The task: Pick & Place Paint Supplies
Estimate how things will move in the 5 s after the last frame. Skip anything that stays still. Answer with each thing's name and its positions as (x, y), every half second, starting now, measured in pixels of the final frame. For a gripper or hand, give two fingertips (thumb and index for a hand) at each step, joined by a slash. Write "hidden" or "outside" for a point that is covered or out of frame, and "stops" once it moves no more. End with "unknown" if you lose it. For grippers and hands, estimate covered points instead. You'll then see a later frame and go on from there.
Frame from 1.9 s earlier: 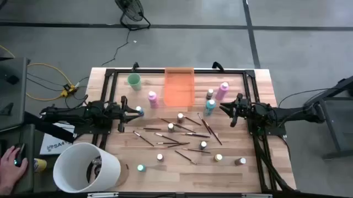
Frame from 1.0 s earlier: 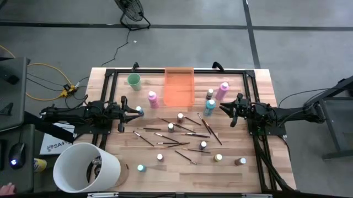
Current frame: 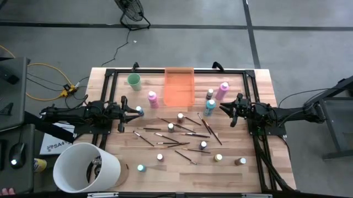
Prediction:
large pink paint bottle: (222, 91) (222, 91) (222, 91) (222, 91) (222, 91) (222, 91) (222, 91) (222, 91) (220, 87) (210, 78) (194, 73)
robot's right gripper: (219, 106)/(220, 104) (219, 106)/(220, 104) (221, 100)/(222, 98) (225, 94)/(232, 90) (223, 90)/(232, 85) (220, 88)/(229, 83) (220, 86)/(227, 83) (221, 84)/(225, 82) (221, 81)/(225, 80) (211, 69)/(214, 66) (186, 65)/(189, 62)

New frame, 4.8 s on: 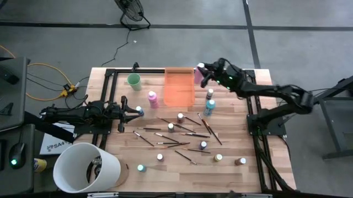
large pink paint bottle: (199, 74) (186, 72) (174, 70) (170, 70) (171, 69) (172, 68) (172, 69) (173, 71) (175, 73) (178, 78) (178, 85)
human hand: outside outside (184, 190)/(186, 181) (186, 187)/(188, 178) (188, 184)/(190, 175) (188, 182)/(191, 174) (188, 182)/(190, 173) (189, 183)/(191, 174) (189, 183)/(192, 175) (189, 183)/(192, 174) (196, 187)/(197, 178)
robot's right gripper: (197, 67)/(199, 64) (176, 64)/(179, 61) (168, 64)/(170, 61) (167, 62)/(170, 59) (169, 63)/(170, 60) (169, 62)/(170, 59) (169, 62)/(171, 59) (169, 63)/(171, 60) (168, 63)/(171, 59) (169, 60)/(171, 56) (172, 60)/(175, 56)

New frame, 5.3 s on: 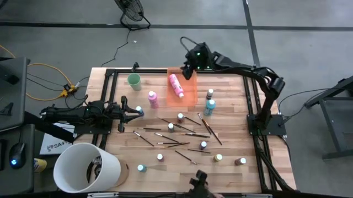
large pink paint bottle: (176, 86) (178, 85) (179, 84) (180, 83) (180, 82) (180, 80) (178, 74) stops
human hand: (206, 195)/(206, 185) (203, 197)/(206, 193) outside outside outside outside (196, 196)/(199, 191) (196, 195)/(199, 189) (196, 193)/(199, 186) stops
robot's right gripper: (180, 69)/(183, 65) (181, 88)/(186, 83) (182, 94)/(187, 88) (183, 97)/(188, 92) (184, 95)/(187, 92) (183, 84)/(185, 82) (179, 75)/(182, 72) (177, 73)/(180, 70) stops

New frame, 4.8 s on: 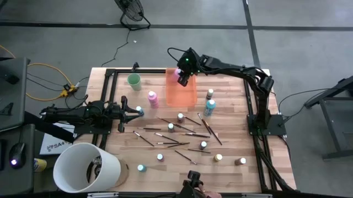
robot's right gripper: (179, 73)/(180, 70) (178, 72)/(180, 69) (177, 72)/(179, 67) (175, 69)/(178, 64) (190, 76)/(193, 71) (212, 91)/(216, 87) (217, 108)/(221, 103) (210, 107)/(217, 100) (205, 106)/(211, 100) (206, 104)/(210, 100) (205, 101)/(208, 98)

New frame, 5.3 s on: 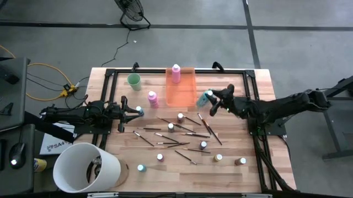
large teal paint bottle: (205, 98) (195, 83) (186, 76) (184, 73) (185, 71) (183, 73) stops
human hand: outside outside (207, 197)/(210, 192) (203, 191)/(207, 184) (203, 188)/(207, 180) (201, 187)/(204, 179) (200, 186)/(204, 178) (200, 186)/(204, 177) (202, 186)/(205, 177) (206, 189)/(210, 180) (211, 194)/(215, 186)
robot's left gripper: (140, 114)/(140, 117) (140, 114)/(140, 117) (140, 114)/(140, 117) (140, 114)/(140, 117) (140, 114)/(140, 117) (140, 114)/(140, 117) (140, 114)/(140, 117) (140, 114)/(140, 117) (140, 113)/(140, 116) (139, 101)/(140, 109) (140, 98)/(144, 106)
robot's right gripper: (205, 93)/(208, 90) (197, 75)/(199, 72) (184, 69)/(186, 66) (182, 66)/(185, 63) (183, 64)/(185, 61) (181, 67)/(183, 64) (179, 66)/(181, 63) (180, 67)/(182, 64) (179, 68)/(182, 63) (182, 66)/(187, 59) (186, 69)/(190, 61)

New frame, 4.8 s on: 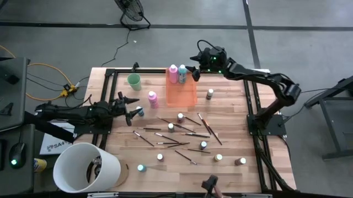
small blue paint bottle: (140, 111) (140, 111) (140, 111) (140, 111) (140, 111) (142, 111) (145, 112) (150, 103) (156, 94) (172, 86) (175, 83)
robot's left gripper: (139, 100)/(142, 108) (142, 99)/(145, 107) (139, 102)/(142, 110) (137, 105)/(141, 112) (139, 105)/(142, 112) (140, 107)/(141, 110) (144, 107)/(145, 111) (145, 103)/(146, 107) (156, 91)/(157, 95) (174, 81)/(175, 85) (174, 78)/(177, 81)
robot's right gripper: (186, 67)/(190, 59) (187, 71)/(192, 63) (189, 78)/(193, 69) (188, 79)/(192, 70) (188, 79)/(192, 70) (188, 79)/(192, 71) (192, 85)/(196, 77) (190, 86)/(194, 77) (192, 82)/(197, 73) (203, 80)/(209, 73) (204, 85)/(209, 77)

